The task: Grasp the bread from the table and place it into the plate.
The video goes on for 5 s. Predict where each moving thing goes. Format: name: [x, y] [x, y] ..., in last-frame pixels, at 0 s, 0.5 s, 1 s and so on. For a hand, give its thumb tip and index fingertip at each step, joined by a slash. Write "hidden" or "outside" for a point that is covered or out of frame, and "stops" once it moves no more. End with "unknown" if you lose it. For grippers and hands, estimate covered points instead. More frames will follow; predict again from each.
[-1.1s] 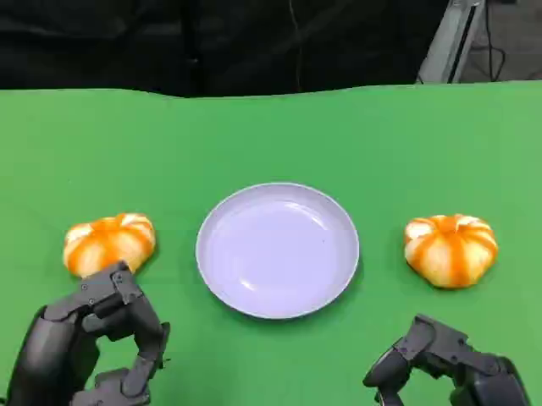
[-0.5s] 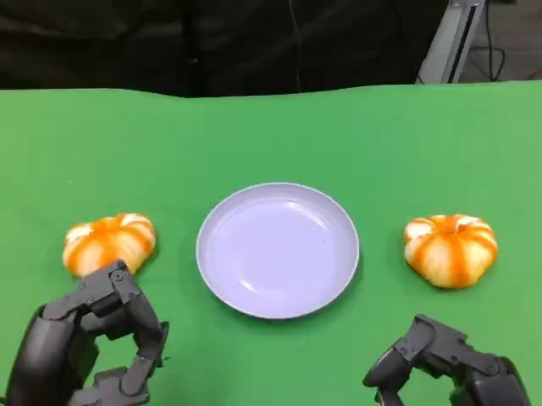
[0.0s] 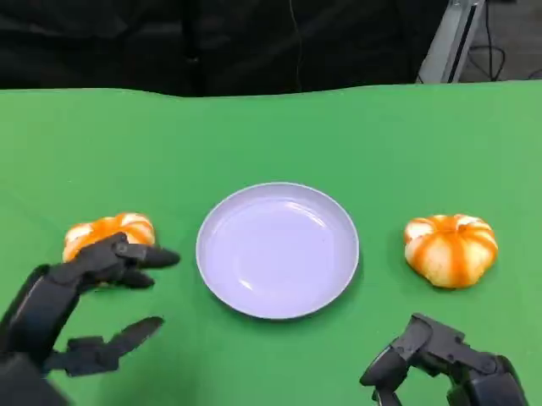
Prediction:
orange striped bread bun: [109, 247] [109, 247] [109, 247] [109, 247] [108, 249] [129, 256] [149, 227] [181, 224] [217, 229] [253, 233] [265, 248]
left robot hand: [162, 321]/[179, 258] [138, 306]/[158, 209] [126, 285]/[138, 200] [118, 279]/[125, 218] [111, 280]/[122, 224] [124, 288]/[135, 229] [141, 259]/[158, 198] [173, 255]/[196, 191] [209, 258]/[236, 193] [245, 262]/[276, 194] [268, 267]/[298, 187]

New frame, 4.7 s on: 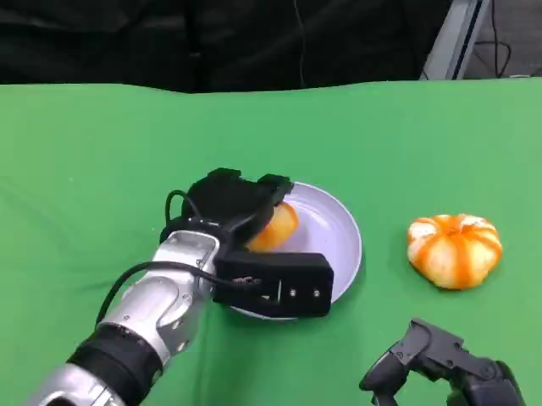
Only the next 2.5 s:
orange striped bread bun: [262, 228] [268, 261] stops
left robot hand: [257, 264]/[290, 186] [275, 269]/[302, 188] [267, 267]/[264, 180] [190, 296]/[204, 269] [135, 332]/[157, 333] [139, 349]/[153, 348]

